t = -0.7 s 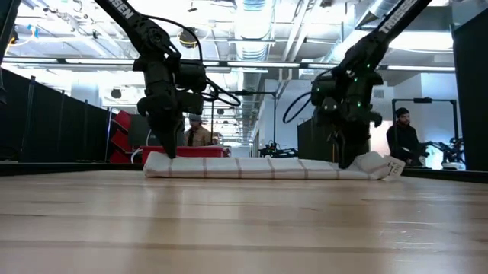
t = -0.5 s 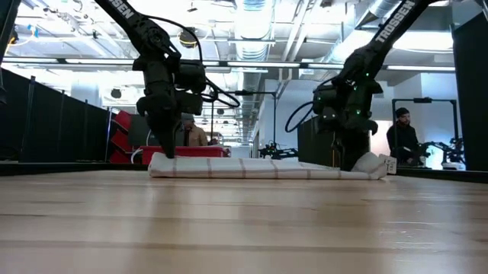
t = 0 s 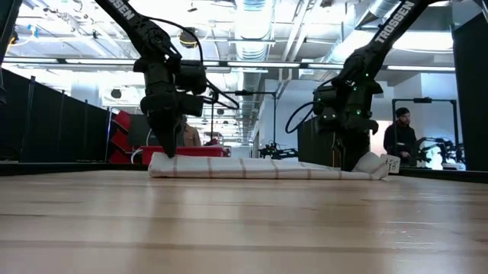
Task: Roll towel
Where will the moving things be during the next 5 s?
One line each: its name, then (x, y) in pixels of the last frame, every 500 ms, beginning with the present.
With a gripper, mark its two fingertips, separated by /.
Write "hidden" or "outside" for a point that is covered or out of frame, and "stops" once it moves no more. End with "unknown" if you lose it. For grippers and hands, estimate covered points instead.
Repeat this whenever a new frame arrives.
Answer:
left gripper: (169, 158)/(173, 157) (165, 156)/(169, 156) (162, 155)/(165, 154) (163, 136)/(172, 133) (172, 90)/(193, 81) (137, 91)/(175, 69) (127, 94)/(169, 69) (118, 96)/(157, 69) (109, 98)/(145, 69) (100, 100)/(133, 69) (98, 104)/(136, 79)
right gripper: (348, 171)/(343, 170) (349, 172)/(344, 170) (351, 172)/(345, 170) (355, 149)/(344, 143) (363, 91)/(338, 76) (378, 88)/(346, 50) (380, 90)/(348, 48) (383, 100)/(351, 63) (386, 111)/(355, 77) (389, 121)/(358, 92) (392, 125)/(362, 101)

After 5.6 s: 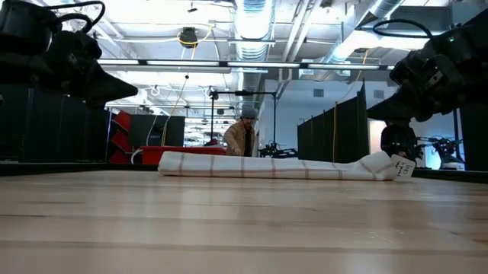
left gripper: (96, 109)/(138, 91) (104, 82)/(126, 39) (97, 70)/(117, 20) (92, 84)/(108, 44) stops
right gripper: (395, 129)/(367, 113) (389, 118)/(366, 83) (391, 100)/(379, 52) (399, 111)/(396, 65) (401, 115)/(394, 76) stops

